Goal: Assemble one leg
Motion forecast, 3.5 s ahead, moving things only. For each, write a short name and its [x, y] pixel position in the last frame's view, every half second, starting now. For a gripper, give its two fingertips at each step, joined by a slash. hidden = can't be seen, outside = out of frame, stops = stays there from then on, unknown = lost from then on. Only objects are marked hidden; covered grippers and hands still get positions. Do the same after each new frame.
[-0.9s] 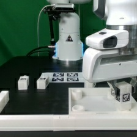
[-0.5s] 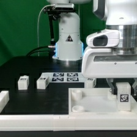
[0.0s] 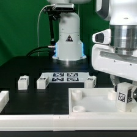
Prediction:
white tagged table leg: [124, 97] [125, 97] [125, 97] [125, 97] [124, 97] [124, 98] [117, 97] [107, 95]
white square tabletop: [103, 103] [103, 103] [103, 103] [102, 103] [102, 103] [102, 103] [93, 100] [86, 97]
gripper: [120, 93]/[131, 96] [121, 92]/[129, 96] [115, 92]/outside [112, 95]/outside [117, 95]/[132, 94] [119, 95]/[130, 95] [114, 93]/[126, 96] [103, 90]/[112, 95]

